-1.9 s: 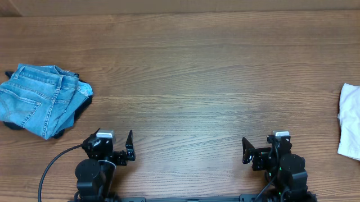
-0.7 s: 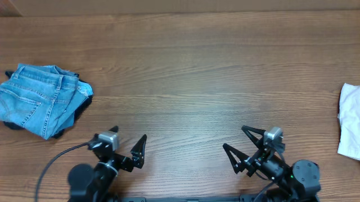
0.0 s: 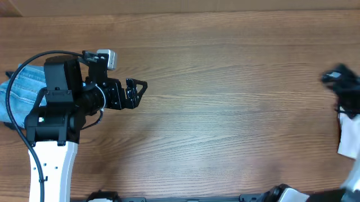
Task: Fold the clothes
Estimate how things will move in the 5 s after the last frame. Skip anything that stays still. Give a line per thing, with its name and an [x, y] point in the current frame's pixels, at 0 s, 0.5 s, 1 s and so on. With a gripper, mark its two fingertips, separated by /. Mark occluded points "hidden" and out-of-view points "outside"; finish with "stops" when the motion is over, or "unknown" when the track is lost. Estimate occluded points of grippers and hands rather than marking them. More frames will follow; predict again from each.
beige shorts: [352, 121] [352, 121] [352, 121] [351, 121] [338, 119] [293, 109] [248, 99] [227, 86] [242, 67] [298, 45] [234, 93]
robot's left gripper: [119, 83]/[145, 85] [117, 90]/[144, 90] [115, 90]/[142, 90] [115, 91]/[142, 91] [115, 91]/[142, 91] [114, 90]/[142, 90] [114, 89]/[142, 89] [114, 87]/[142, 87] [114, 83]/[141, 84] [113, 81]/[141, 83] [111, 81]/[139, 83]
robot's right gripper: [322, 75]/[340, 99] [353, 136]/[353, 155] outside [353, 136]/[354, 150] [320, 66]/[320, 66] [172, 103]/[179, 100] [265, 103]/[283, 118] [303, 62]/[303, 63] [199, 41]/[200, 41] outside [170, 78]/[176, 75]

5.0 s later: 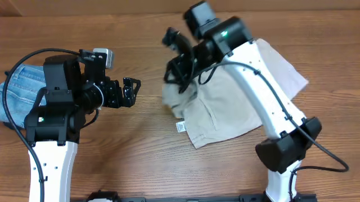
beige shorts: [234, 93] [225, 94] [225, 94] [225, 93] [216, 88] [214, 86] [214, 86] [212, 85] [209, 84] [200, 71] [197, 69]
robot's left gripper: [111, 81]/[139, 83] [128, 92]/[157, 103] [141, 94]/[169, 111] [139, 94]/[168, 110] [138, 94]/[167, 110] [142, 93]/[170, 108] [143, 93]/[171, 108] [145, 94]/[173, 109] [184, 78]/[197, 91] [190, 66]/[190, 66] [174, 49]/[175, 50]
robot's right gripper: [170, 78]/[176, 75] [241, 58]/[263, 65] [233, 124]/[253, 137] [232, 126]/[232, 126] [184, 30]/[190, 33] [224, 82]/[241, 86] [221, 90]/[232, 91] [300, 12]/[326, 26] [257, 61]/[280, 74] [257, 65]/[280, 79] [235, 72]/[241, 74]

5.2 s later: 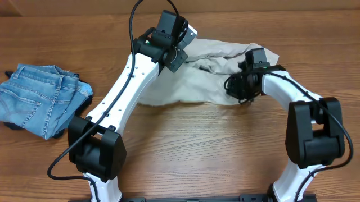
beige shorts: [199, 73] [197, 77] [197, 77] [197, 77] [197, 77] [197, 77] [192, 74] [181, 68] [177, 69] [175, 73] [173, 77]
robot's left gripper: [170, 51]/[176, 56] [179, 68]/[186, 75] [179, 65]/[189, 76] [182, 65]/[182, 65] [131, 51]/[144, 54] [177, 66]/[187, 76] [131, 18]/[134, 19] [107, 34]/[133, 39] [114, 95]/[137, 97] [121, 128]/[121, 128] [119, 108]/[120, 108]
robot's right gripper: [229, 93]/[229, 93] [259, 112]/[259, 112] [259, 112]/[259, 112] [259, 112]/[259, 112] [260, 113]/[260, 113] [259, 113]/[260, 113] [260, 116]/[261, 116] [238, 104]/[246, 106] [232, 92]/[249, 95] [234, 93]/[253, 98] [238, 99]/[239, 99]

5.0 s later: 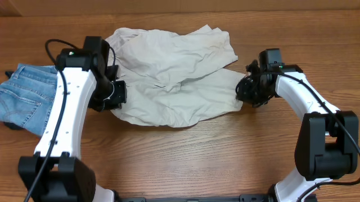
beige shorts: [173, 77] [183, 79] [177, 84] [177, 84] [180, 85] [180, 85] [180, 85] [180, 85] [180, 85] [181, 84] [184, 84]
robot's left gripper: [119, 108]/[120, 108] [111, 104]/[113, 103] [108, 103]/[113, 102] [107, 101]/[114, 99] [107, 100]/[114, 99] [106, 100]/[115, 99] [105, 99]/[116, 97] [105, 97]/[117, 95] [105, 97]/[117, 95] [104, 99]/[117, 97] [113, 128]/[126, 126]
robot's right gripper: [238, 99]/[239, 99] [262, 58]/[263, 59] [245, 96]/[254, 101] [256, 95]/[256, 95] [221, 71]/[228, 74] [238, 80]/[247, 80] [265, 71]/[271, 76] [232, 91]/[235, 91] [226, 90]/[234, 89] [228, 97]/[228, 97] [268, 102]/[268, 102]

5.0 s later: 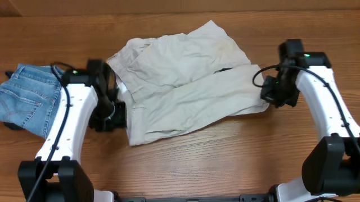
beige shorts: [184, 84] [186, 84] [186, 81] [188, 68] [196, 52] [201, 59] [192, 82] [194, 80] [198, 77] [187, 117] [186, 112]
robot's left gripper: [113, 128]/[126, 126] [142, 141]/[152, 142] [142, 140]/[143, 140] [68, 74]/[68, 74] outside [120, 36]/[120, 36] [137, 64]/[156, 65] [135, 69]/[150, 73] [147, 62]/[147, 62] [66, 116]/[66, 116] [49, 92]/[49, 92]
robot's right gripper: [268, 102]/[268, 102] [269, 100]/[269, 100] [269, 99]/[269, 99] [330, 61]/[331, 61] outside [285, 62]/[285, 62] [285, 55]/[286, 55] [285, 56]/[285, 56] [295, 57]/[295, 57] [343, 83]/[343, 83] [351, 77]/[351, 77]

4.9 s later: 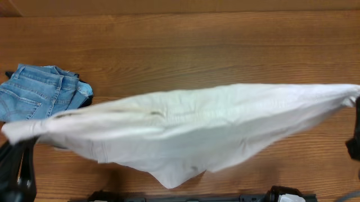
beige shorts: [184, 126] [186, 82] [180, 75] [180, 75] [180, 75] [180, 75] [184, 73] [186, 76] [186, 76] [189, 79] [190, 79]
robot's left gripper: [30, 128]/[31, 128] [120, 20]/[121, 20] [108, 30]/[137, 31] [100, 66]/[129, 65] [114, 111]/[141, 109] [131, 113]/[149, 111] [130, 113]/[150, 111] [130, 112]/[150, 111] [130, 111]/[151, 110] [130, 110]/[151, 109] [125, 88]/[148, 86]
robot's right gripper: outside [291, 32]/[291, 32] [272, 36]/[287, 45] [240, 55]/[263, 60] [231, 135]/[248, 139] [208, 148]/[218, 147] [239, 111]/[239, 111] [219, 117]/[242, 118] [237, 124]/[237, 124] [249, 98]/[269, 104] [235, 136]/[249, 144]

